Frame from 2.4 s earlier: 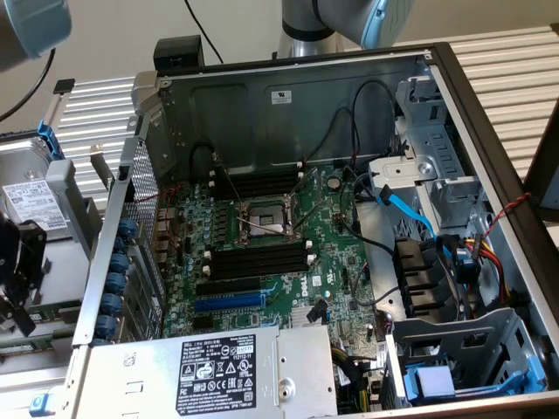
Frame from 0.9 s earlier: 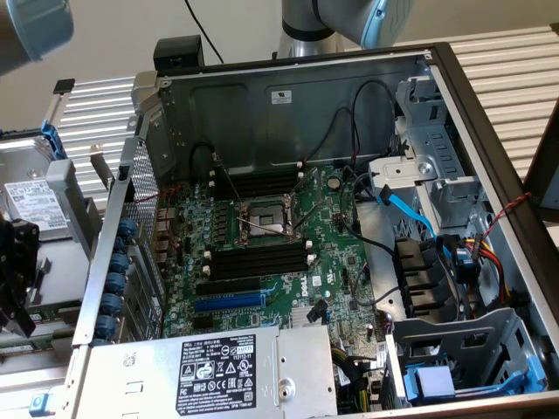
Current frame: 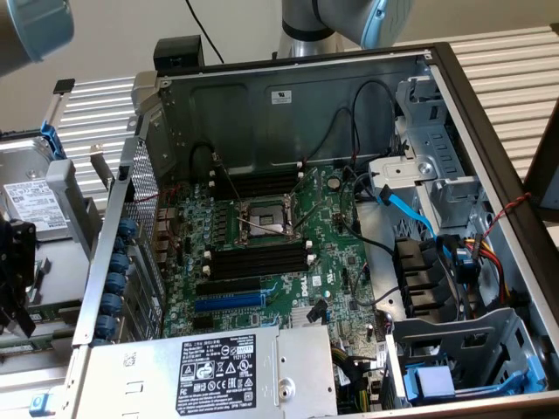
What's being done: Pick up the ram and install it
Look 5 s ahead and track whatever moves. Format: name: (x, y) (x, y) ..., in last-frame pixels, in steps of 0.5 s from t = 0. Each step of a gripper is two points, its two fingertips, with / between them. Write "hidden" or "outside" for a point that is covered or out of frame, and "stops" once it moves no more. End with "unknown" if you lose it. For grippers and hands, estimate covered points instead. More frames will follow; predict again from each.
black robot gripper: (28, 336)/(31, 331) (28, 336)/(31, 331) (29, 335)/(31, 330) (29, 335)/(32, 330) (30, 334)/(32, 329) (31, 333)/(32, 328) (31, 333)/(33, 328) (31, 332)/(33, 328) (31, 332)/(33, 327) (31, 335)/(35, 321) (31, 339)/(38, 318)

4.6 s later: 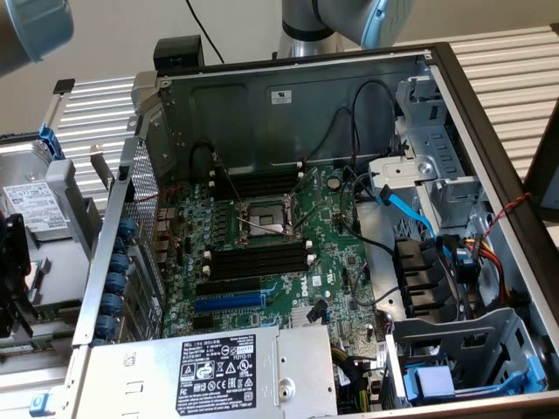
black robot gripper: (31, 336)/(36, 319) (31, 339)/(38, 318) (31, 339)/(38, 318) (31, 340)/(38, 319) (35, 344)/(40, 324) (38, 347)/(43, 327) (38, 348)/(43, 328) stops

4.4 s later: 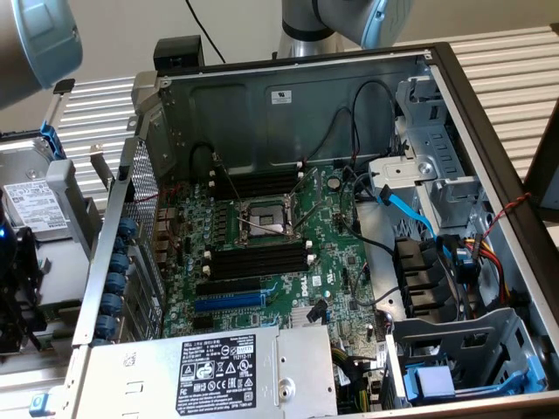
green RAM stick: (29, 345) (29, 345) (29, 344) (29, 344) (29, 344) (29, 343) (28, 341) (26, 338) (22, 333) (18, 328) (14, 322)
black robot gripper: (38, 349)/(44, 329) (39, 347)/(43, 332) (39, 345)/(42, 334) (39, 343)/(41, 336) (39, 342)/(41, 338) (39, 341)/(41, 337) (38, 339)/(40, 335) (36, 336)/(38, 332) (32, 332)/(34, 327) (29, 327)/(31, 322) (24, 321)/(26, 317)

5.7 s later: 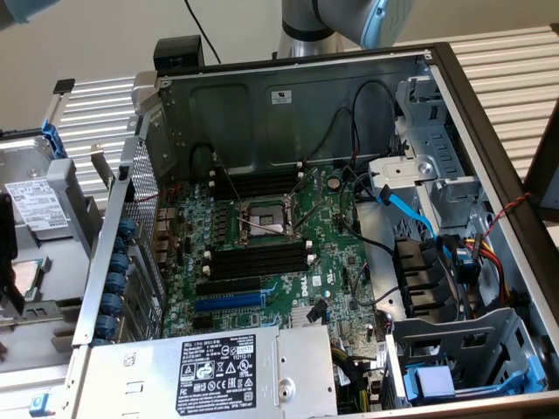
green RAM stick: (7, 312) (2, 305) (0, 299) (0, 290) (0, 280) (0, 266) (0, 253) (0, 241) (0, 233) (0, 224) (0, 218)
black robot gripper: (18, 312)/(20, 308) (13, 305)/(15, 301) (8, 299)/(10, 295) (3, 290)/(4, 286) (0, 283)/(0, 278) outside outside outside outside outside outside

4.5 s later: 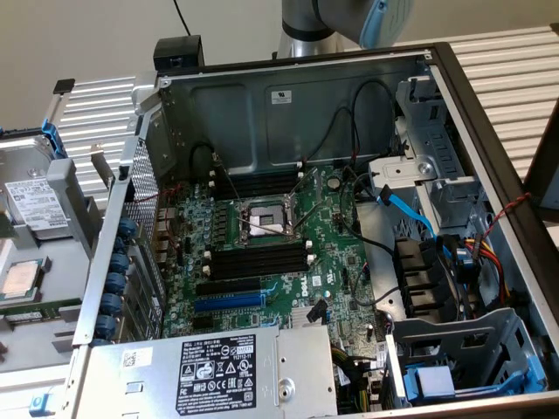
green RAM stick: (0, 224) (0, 218) (0, 212) (0, 208) (0, 206) (0, 205) (0, 202) (0, 200) (0, 197) (9, 195) (30, 192)
black robot gripper: outside outside outside outside outside outside outside outside (0, 198)/(2, 193) (15, 196)/(18, 190) (37, 192)/(40, 187)

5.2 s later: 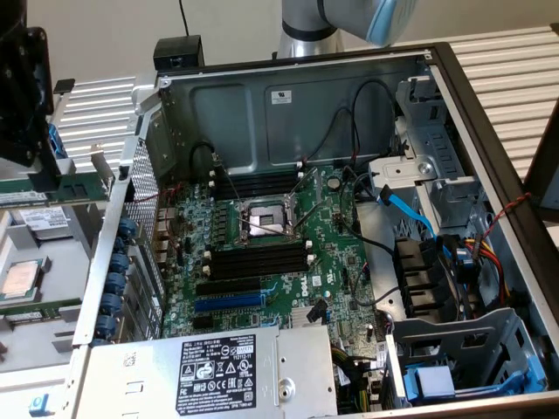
green RAM stick: (38, 190) (60, 188) (82, 185) (105, 182) (128, 179) (151, 176) (173, 173) (196, 170) (213, 167) (226, 166) (238, 164)
black robot gripper: (45, 191)/(49, 186) (69, 188)/(72, 183) (92, 185)/(95, 179) (116, 182)/(119, 176) (140, 178)/(143, 173) (163, 175)/(165, 170) (186, 171)/(188, 166) (210, 168)/(212, 163) (228, 166)/(229, 160) (241, 164)/(242, 158) (254, 162)/(255, 157)

